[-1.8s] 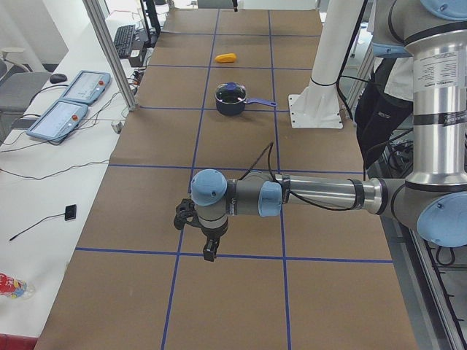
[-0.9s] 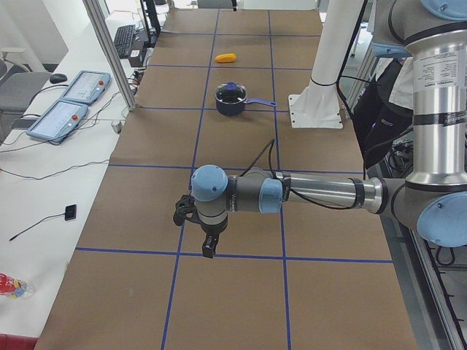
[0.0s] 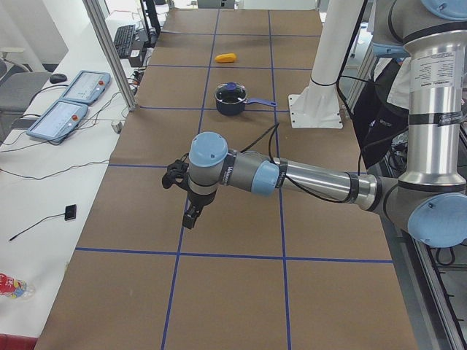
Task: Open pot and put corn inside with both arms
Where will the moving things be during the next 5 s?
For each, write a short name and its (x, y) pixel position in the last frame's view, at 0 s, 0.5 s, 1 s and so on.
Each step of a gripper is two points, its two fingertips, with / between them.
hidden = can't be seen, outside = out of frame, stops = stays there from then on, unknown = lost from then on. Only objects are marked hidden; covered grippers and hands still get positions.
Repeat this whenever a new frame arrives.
robot's left gripper: (191, 226)/(205, 203) (179, 215)/(196, 195) (178, 198)/(193, 178) (185, 172)/(195, 153) (193, 142)/(200, 126) (208, 114)/(216, 102) (219, 93)/(224, 81) (224, 89)/(226, 76) (230, 90)/(232, 78) stops
robot's right gripper: (222, 6)/outside (218, 5)/outside (217, 9)/(214, 2) (214, 18)/(213, 11) (214, 20)/(213, 14) stops

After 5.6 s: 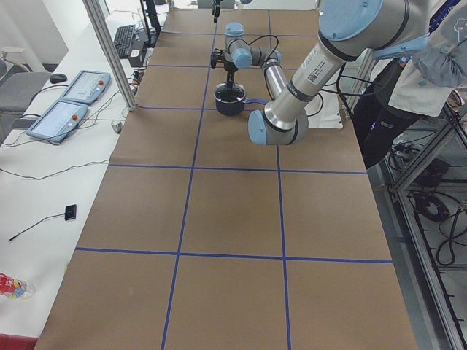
glass lid with blue knob: (230, 91) (227, 100) (224, 108) (219, 129) (219, 161) (218, 189) (220, 194) (219, 197) stops
robot's left gripper: (229, 92)/(230, 84) (234, 85)/(235, 77) (231, 99)/(235, 91) (214, 126)/(222, 119) (209, 167)/(219, 159) (214, 189)/(224, 180) (215, 194)/(225, 185) (214, 197)/(223, 187) (211, 198)/(224, 185) (204, 197)/(217, 183) (188, 211)/(201, 192)

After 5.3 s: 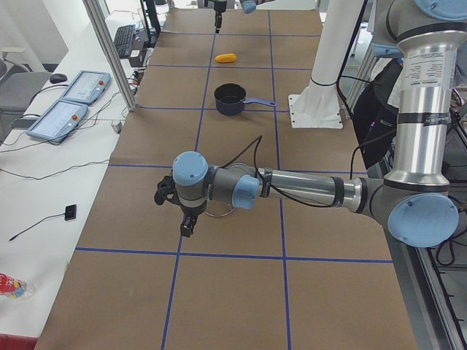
yellow corn cob: (225, 58) (225, 58) (225, 58) (225, 58) (222, 58) (219, 58) (220, 64) (225, 75) (229, 86) (231, 94) (231, 99)
robot's left gripper: (191, 235)/(200, 211) (204, 261)/(212, 234) (205, 262)/(213, 235) (205, 262)/(213, 235) (205, 261)/(213, 235) (205, 261)/(213, 235) (207, 263)/(211, 236) stops
robot's right gripper: (217, 34)/(216, 27) (220, 46)/(220, 39) (222, 60)/(222, 54) (223, 62)/(222, 55) (222, 62)/(222, 59) (217, 62)/(216, 59) (212, 62)/(213, 59) (217, 80)/(220, 77) (225, 93)/(227, 89) (225, 95)/(227, 91) (224, 95)/(227, 87)

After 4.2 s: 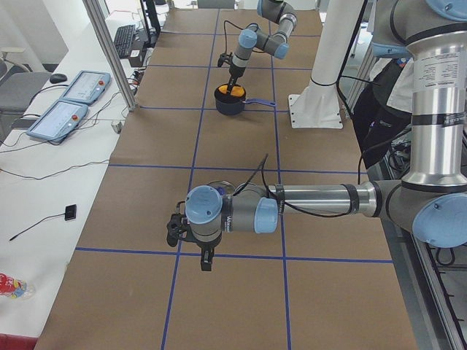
yellow corn cob: (231, 90) (231, 96) (230, 100) stops
robot's right gripper: (225, 95)/(227, 91) (225, 96)/(227, 90) (220, 90)/(224, 82) (202, 65)/(206, 57) (199, 30)/(198, 22) (213, 12)/(210, 5) (230, 8)/(229, 1) stops

